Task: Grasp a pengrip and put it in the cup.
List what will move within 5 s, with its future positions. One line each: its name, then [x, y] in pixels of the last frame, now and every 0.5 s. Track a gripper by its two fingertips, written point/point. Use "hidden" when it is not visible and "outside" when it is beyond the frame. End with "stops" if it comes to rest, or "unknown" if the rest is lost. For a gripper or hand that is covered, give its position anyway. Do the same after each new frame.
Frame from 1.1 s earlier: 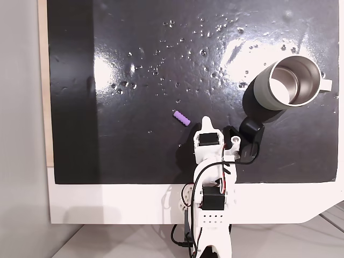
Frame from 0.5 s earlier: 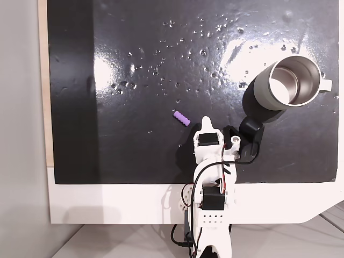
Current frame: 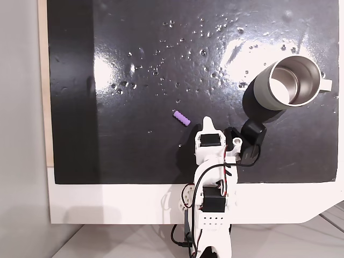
purple pen grip: [182, 118] [182, 118] [182, 118] [182, 118] [182, 118] hidden hidden hidden hidden hidden [271, 105]
gripper: [212, 119]/[212, 119] [209, 122]/[209, 122] [201, 119]/[201, 119] [194, 121]/[195, 119] [193, 121]/[197, 112] [186, 123]/[190, 110] [184, 128]/[190, 109] [183, 125]/[188, 112] [188, 122]/[189, 121] [231, 112]/[232, 111] [277, 105]/[277, 104]

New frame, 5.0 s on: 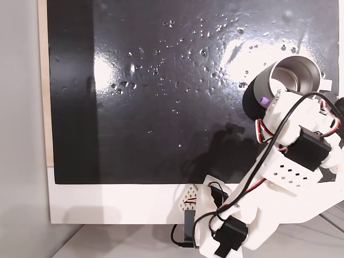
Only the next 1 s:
purple pen grip: [271, 105] [310, 90] [285, 83]
gripper: [277, 105]/[277, 104] [315, 90]/[315, 89] [317, 89]/[339, 56]

